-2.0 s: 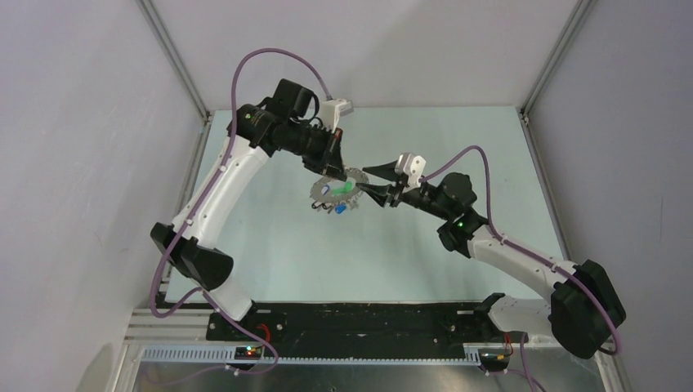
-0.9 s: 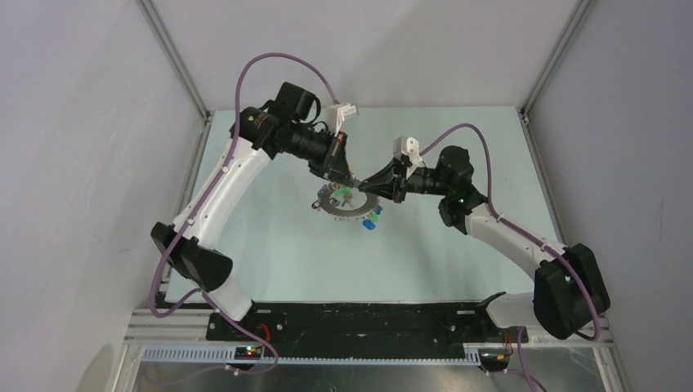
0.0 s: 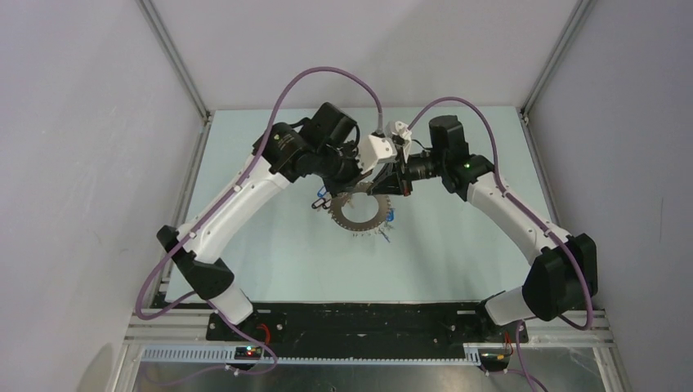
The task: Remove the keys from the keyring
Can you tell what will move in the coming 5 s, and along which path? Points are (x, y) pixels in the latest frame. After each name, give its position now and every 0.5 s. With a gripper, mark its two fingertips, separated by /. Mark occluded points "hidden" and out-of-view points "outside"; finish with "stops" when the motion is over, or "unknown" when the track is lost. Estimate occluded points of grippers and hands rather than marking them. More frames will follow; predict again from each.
large metal keyring disc with tagged keys: (360, 209) (361, 204) (365, 195) (354, 200) (347, 199) (345, 203) (353, 204) (367, 203) (372, 189) (372, 186) (370, 181)
key with yellow tag: hidden hidden hidden hidden hidden hidden hidden (357, 199) (364, 189) (365, 185) (362, 179)
robot's left gripper: (352, 187)/(352, 187) (349, 182)/(349, 182) (352, 169)/(352, 169) (347, 184)/(347, 184) (347, 188)/(347, 188) (350, 191)/(350, 191) (352, 187)/(353, 189) (348, 186)/(348, 186) (341, 194)/(345, 202) (348, 185)/(358, 204) (355, 167)/(368, 185)
robot's right gripper: (367, 191)/(367, 191) (368, 186)/(368, 186) (370, 203)/(369, 191) (369, 205)/(373, 178) (361, 192)/(361, 189) (359, 203)/(363, 182) (359, 200)/(360, 193) (363, 200)/(364, 194) (371, 191)/(373, 184) (373, 176)/(375, 168) (371, 170)/(374, 163)

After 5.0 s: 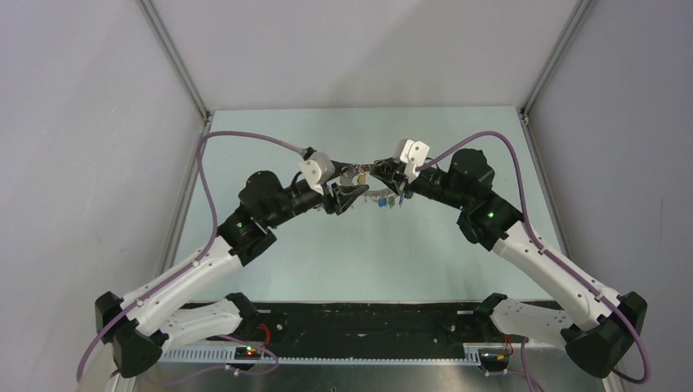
large metal keyring disc with tagged keys: (369, 181) (380, 170) (382, 167) (383, 167) (384, 167) (386, 169) (375, 197) (369, 210) (358, 213) (347, 212) (349, 202)
key with yellow tag: (362, 179) (371, 168) (371, 165) (371, 164) (371, 161) (367, 166) (355, 176) (352, 189) (356, 193) (355, 188) (357, 185)
robot's left gripper: (356, 166)/(368, 185) (335, 161)/(351, 177) (357, 174)/(367, 190) (366, 166)/(377, 181) (373, 164)/(376, 167) (369, 170)/(369, 170) (351, 181)/(351, 181) (344, 188)/(344, 188) (351, 195)/(351, 195) stops
robot's right gripper: (371, 170)/(374, 162) (380, 159)/(384, 153) (382, 156)/(386, 150) (382, 156)/(386, 149) (381, 157)/(386, 150) (387, 160)/(391, 154) (377, 192)/(379, 185) (373, 215)/(372, 208) (377, 211)/(377, 198) (371, 205)/(374, 189) (360, 191)/(361, 184)

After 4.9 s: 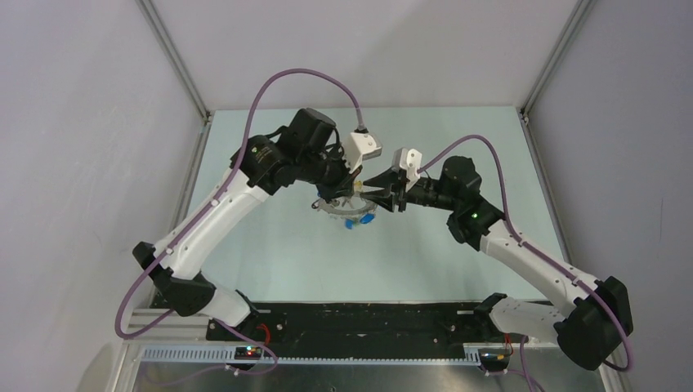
large metal keyring disc with tagged keys: (349, 203) (353, 201) (363, 200) (369, 200) (362, 200) (343, 198) (363, 200) (343, 205) (354, 202) (357, 201) (359, 198)
key with yellow tag: (357, 185) (357, 182) (356, 179) (358, 188) (359, 186) (353, 176) stops
robot's right gripper: (360, 193)/(362, 184) (359, 185)/(359, 185) (366, 182)/(366, 182) (366, 180)/(366, 180) (370, 175)/(370, 175) (376, 187)/(381, 176) (360, 199)/(365, 182) (354, 186)/(358, 174) (358, 178)/(358, 178) (364, 175)/(364, 175) (371, 170)/(371, 170)

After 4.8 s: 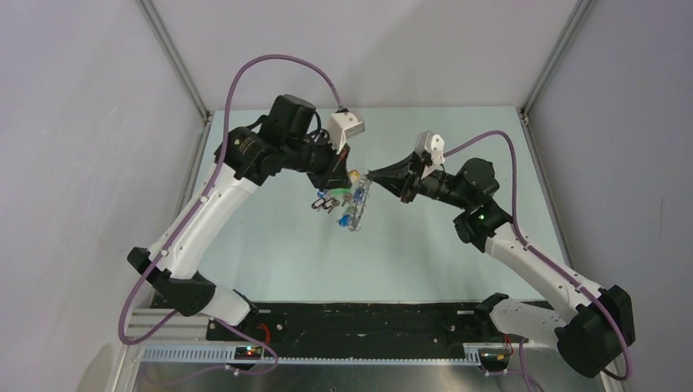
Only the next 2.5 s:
large metal keyring disc with tagged keys: (360, 200) (358, 194) (394, 188) (420, 186) (433, 177) (450, 170)
key with yellow tag: (353, 175) (357, 175) (345, 181) (335, 194) (332, 201) (330, 200)
robot's left gripper: (349, 183)/(349, 183) (356, 188)/(356, 188) (338, 193)/(338, 193) (341, 186)/(341, 186) (315, 179)/(342, 181) (292, 159)/(322, 160)
robot's right gripper: (370, 172)/(370, 172) (364, 163)/(364, 163) (395, 156)/(395, 156) (430, 163)/(430, 163) (446, 159)/(446, 159) (464, 99)/(495, 101)

